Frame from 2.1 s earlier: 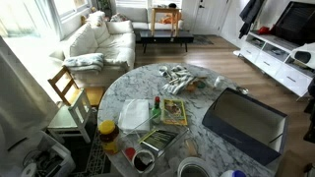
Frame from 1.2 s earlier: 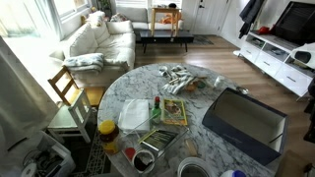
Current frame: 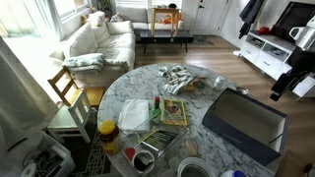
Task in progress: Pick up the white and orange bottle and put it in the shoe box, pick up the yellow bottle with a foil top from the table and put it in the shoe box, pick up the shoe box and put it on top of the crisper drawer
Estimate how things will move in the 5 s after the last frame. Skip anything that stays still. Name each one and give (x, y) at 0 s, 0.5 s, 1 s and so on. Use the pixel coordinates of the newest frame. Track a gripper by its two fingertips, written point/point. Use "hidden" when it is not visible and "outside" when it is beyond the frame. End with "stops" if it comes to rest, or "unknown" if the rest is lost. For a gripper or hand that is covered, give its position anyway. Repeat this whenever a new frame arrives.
gripper: (287, 89)/(273, 99) (269, 99)/(252, 105) (220, 106)/(203, 108) (218, 102)/(201, 103) (226, 83)/(210, 81) (226, 80)/(211, 78) (233, 77)/(218, 75) (230, 78)/(217, 77) (227, 79)/(214, 77) (225, 81)/(215, 80) (225, 78)/(217, 77)

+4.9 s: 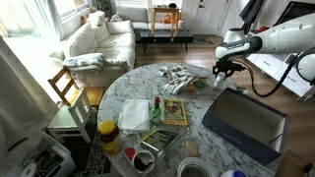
white and orange bottle: (219, 81) (221, 74) (224, 70) (229, 82) (233, 94) (231, 102) (229, 108) (228, 109) stops
gripper: (225, 80)/(217, 79) (226, 72)/(218, 71) (229, 67)/(221, 66) (229, 78)/(221, 79) (238, 89)/(231, 91) (240, 99)/(234, 101) (231, 104)/(224, 107) (237, 96)/(225, 99) (256, 74)/(240, 76) (259, 85)/(241, 82) (253, 88)/(237, 84)

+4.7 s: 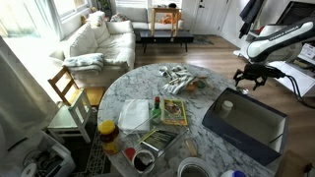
yellow bottle with foil top: (241, 94) (241, 94) (241, 94) (241, 94) (241, 94) (241, 94) (240, 93) (240, 92) (240, 90) (241, 84) (244, 80)
gripper: (253, 90)/(237, 86) (253, 88)/(237, 84) (250, 87)/(236, 84) (247, 90)/(238, 88) (246, 90)/(234, 88) (241, 91)/(233, 89) (239, 90)/(234, 89) (236, 88)/(235, 88) (237, 85)/(235, 85) (239, 80)/(237, 80) (242, 73)/(240, 73)

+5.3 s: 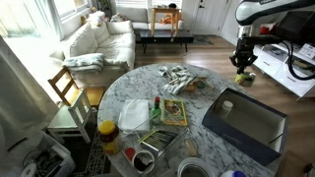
yellow bottle with foil top: (245, 79) (252, 96) (259, 112) (256, 118) (251, 121) (249, 123) stops
gripper: (242, 74)/(240, 74) (251, 84)/(249, 84) (255, 106)/(253, 106) (254, 110)/(251, 110) (245, 115)/(243, 115) (249, 114)/(243, 114) (252, 103)/(236, 102) (233, 92)/(216, 87) (230, 93)/(214, 87) (223, 96)/(208, 90) (220, 97)/(205, 91)

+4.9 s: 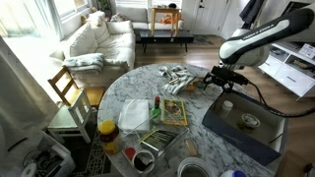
white and orange bottle: (226, 109) (226, 109) (226, 109) (229, 108) (231, 107) (232, 104) (230, 98) (227, 94) (222, 91) (219, 90) (218, 90)
yellow bottle with foil top: (249, 123) (249, 123) (249, 123) (249, 118) (250, 114) (249, 109) (245, 103) (242, 98) hidden hidden hidden
dark blue shoe box: (246, 125) (246, 125) (246, 125) (249, 122) (253, 118) (254, 113) (252, 107) (248, 103) (242, 102) (235, 102) (234, 103)
gripper: (220, 96)/(205, 90) (223, 96)/(208, 91) (224, 97)/(211, 93) (221, 102)/(214, 101) (218, 103)/(218, 103) (221, 101)/(220, 101) (217, 97)/(216, 97) (214, 91)/(214, 91) (207, 93)/(207, 93) stops

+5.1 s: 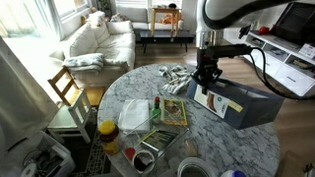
white and orange bottle: (218, 90) (203, 92) (189, 92) (177, 97) (173, 100) (169, 102) (162, 106) (156, 108) (153, 108) (151, 109) (150, 109)
yellow bottle with foil top: hidden hidden (198, 99) (187, 103) (183, 106) (179, 106) (173, 106) (168, 106) (166, 107) (163, 107) (162, 107)
dark blue shoe box: (233, 103) (217, 107) (201, 113) (188, 121) (183, 125) (180, 127) (174, 131) (169, 134) (166, 137) (163, 139) (161, 140)
gripper: (206, 94)/(205, 94) (190, 98)/(189, 99) (172, 102)/(171, 103) (154, 112)/(153, 112) (153, 111)/(152, 112) (150, 118)/(149, 118) (139, 126)/(138, 126) (128, 135)/(127, 136) (120, 136)/(119, 137) (115, 139)/(114, 140) (113, 141)/(112, 142)

